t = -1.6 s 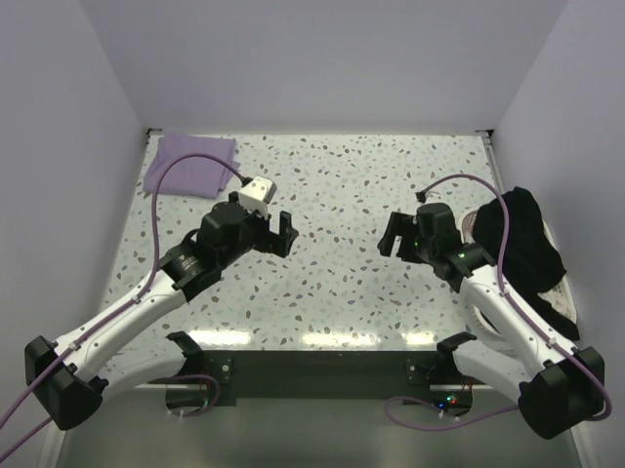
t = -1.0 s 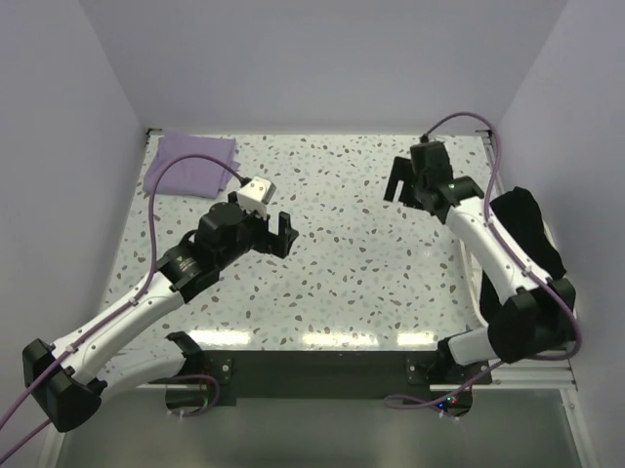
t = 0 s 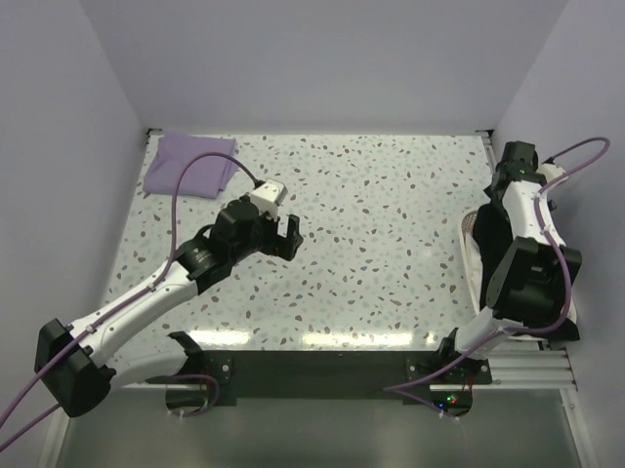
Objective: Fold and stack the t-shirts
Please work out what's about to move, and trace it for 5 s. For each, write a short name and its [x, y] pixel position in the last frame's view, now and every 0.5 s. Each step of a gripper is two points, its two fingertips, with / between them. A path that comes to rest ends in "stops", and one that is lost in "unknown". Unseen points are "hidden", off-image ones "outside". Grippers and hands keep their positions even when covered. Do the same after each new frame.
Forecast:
black t-shirt: [520, 255] [516, 248] [511, 241] [465, 191] [327, 161] [331, 209] [344, 211] [344, 211] [342, 210] [335, 211] [324, 217]
robot's left gripper: [271, 225]/[302, 239] [273, 227]/[303, 240] [273, 227]/[303, 240] [273, 226]/[304, 239] [265, 228]/[296, 237] [253, 231]/[286, 230] [256, 261]/[286, 260] [272, 260]/[300, 260] [277, 249]/[294, 248] [255, 228]/[257, 228] [229, 226]/[231, 225]
robot's right gripper: [500, 202]/[521, 226] [502, 207]/[504, 211] [507, 181]/[507, 181] [472, 114]/[472, 114] [372, 92]/[372, 92] [337, 132]/[344, 134] [367, 218]/[388, 222] [352, 267]/[371, 269] [351, 268]/[370, 272] [376, 259]/[376, 259] [413, 233]/[413, 233]

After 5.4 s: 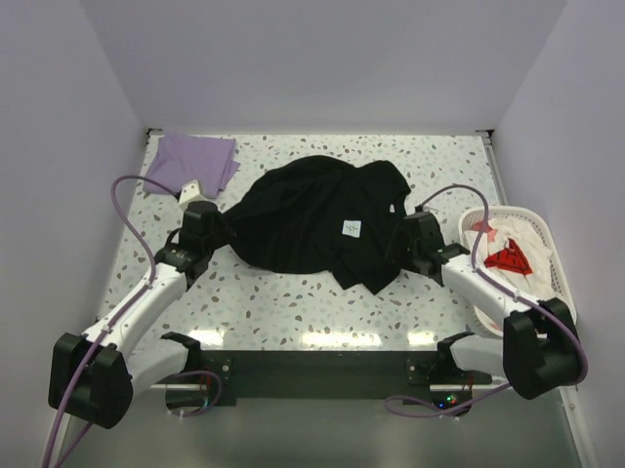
robot's left gripper: [226, 227]/[229, 226] [225, 226]/[228, 225] [218, 226]/[223, 223] [222, 264]/[235, 255] [221, 282]/[233, 273] [225, 287]/[234, 280] [232, 277]/[232, 277] [203, 237]/[203, 237] [191, 239]/[191, 239] [192, 238]/[192, 238] [196, 238]/[196, 238]
robot's right gripper: [386, 256]/[406, 263] [400, 242]/[400, 242] [419, 194]/[419, 195] [419, 199]/[423, 200] [418, 199]/[422, 201] [417, 201]/[421, 203] [412, 200]/[425, 206] [414, 233]/[431, 241] [383, 260]/[401, 265] [387, 271]/[405, 276] [389, 273]/[390, 273]

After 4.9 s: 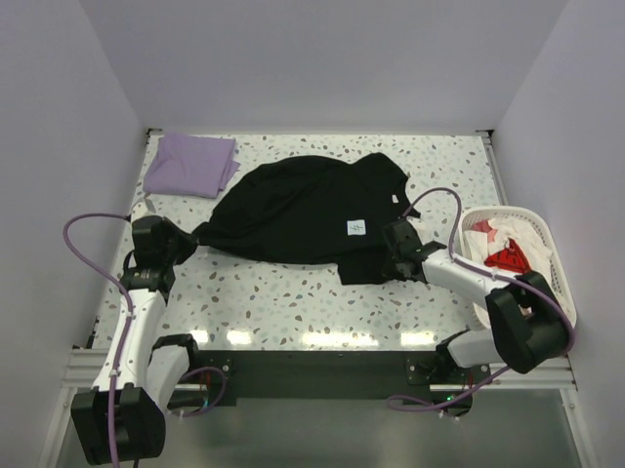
black t-shirt: [312, 214] [312, 204] [349, 221] [327, 222] [294, 156] [312, 81] [319, 187] [319, 201] [317, 214] stops
robot's left gripper: [196, 237]/[196, 237] [191, 216]/[191, 216] [140, 165]/[140, 165] [132, 115]/[132, 115] [170, 46]/[170, 46] [156, 54]/[156, 54] [206, 209]/[206, 209] [200, 231]/[200, 231] [197, 244]/[197, 244] stops
robot's right gripper: [389, 273]/[389, 273] [415, 214]/[415, 214] [516, 164]/[516, 164] [488, 111]/[488, 111] [421, 35]/[421, 35] [461, 56]/[461, 57] [401, 247]/[401, 247] [382, 284]/[383, 284] [360, 316]/[361, 317] [365, 304]/[386, 307] [382, 311]/[383, 311]

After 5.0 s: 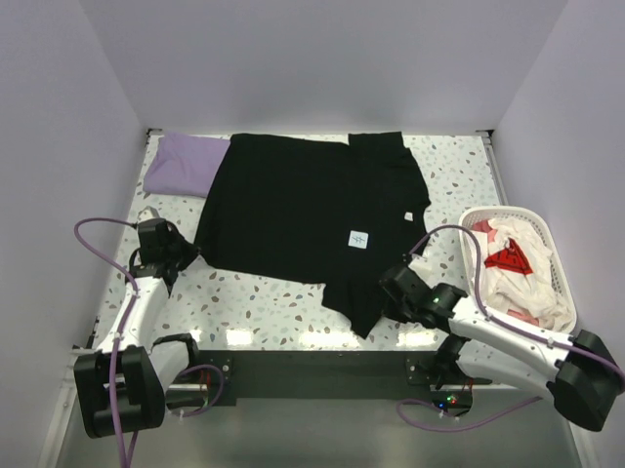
black t-shirt: [317, 217] [316, 219] [317, 220] [318, 224] [321, 231] [321, 218] [321, 210] stops
robot's left gripper: [197, 248]/[197, 248] [194, 258]/[194, 258] [194, 259]/[194, 259] [190, 265]/[190, 265] [191, 265]/[191, 265] [207, 227]/[207, 227] [207, 215]/[207, 215] [207, 217]/[207, 217] [208, 213]/[208, 213] [210, 214]/[210, 214] [208, 210]/[219, 198]
robot's right gripper: [384, 310]/[384, 311] [375, 312]/[390, 316] [382, 315]/[382, 315] [405, 305]/[405, 305] [408, 304]/[408, 304] [398, 251]/[398, 251] [409, 235]/[409, 235] [413, 230]/[413, 230] [414, 229]/[414, 229] [413, 231]/[413, 231] [404, 217]/[421, 230]

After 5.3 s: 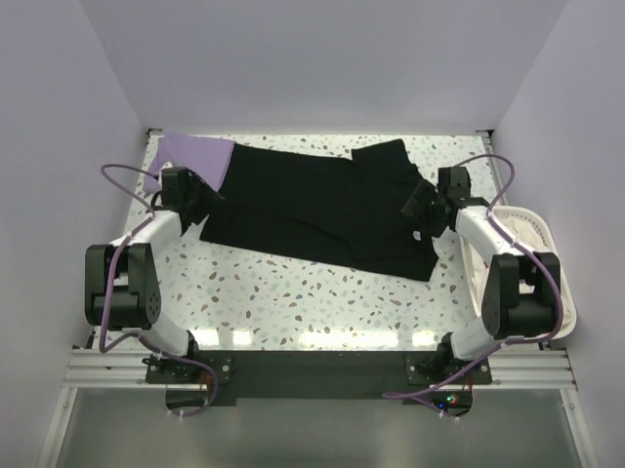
robot's left gripper: [210, 210]/[222, 197] [227, 226]/[238, 215] [227, 211]/[239, 202] [227, 214]/[240, 205] [228, 215]/[240, 206] stops
robot's right gripper: [399, 214]/[418, 228] [393, 243]/[410, 254] [397, 249]/[410, 259] [402, 245]/[402, 245] [396, 217]/[396, 217] [387, 205]/[391, 208] [386, 201]/[395, 206] [365, 247]/[372, 248] [361, 237]/[368, 237] [349, 217]/[357, 217] [355, 215]/[365, 216]

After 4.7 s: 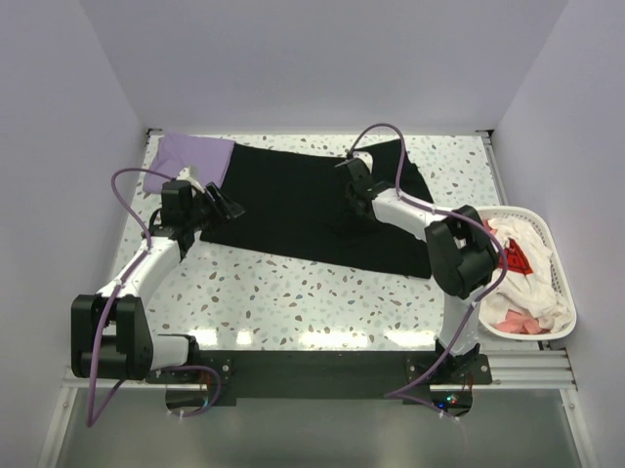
black t-shirt: [321, 206] [321, 206] [321, 206] [321, 206] [321, 206] [321, 206] [321, 206] [321, 206] [321, 207] [319, 217] [318, 237]
robot's left gripper: [230, 218]/[243, 209] [230, 218]/[243, 209] [230, 217]/[242, 208] [230, 217]/[242, 209] [226, 217]/[239, 208] [205, 246]/[216, 233] [202, 247]/[211, 233] [207, 237]/[209, 234] [207, 239]/[207, 239] [197, 253]/[198, 252] [191, 273]/[192, 272]
robot's right gripper: [345, 206]/[354, 207] [368, 232]/[379, 232] [367, 232]/[377, 233] [358, 215]/[368, 216] [351, 208]/[363, 209] [364, 228]/[383, 233] [383, 257]/[405, 269] [397, 267]/[419, 284] [414, 263]/[419, 266] [420, 263]/[422, 264] [427, 285]/[428, 286]

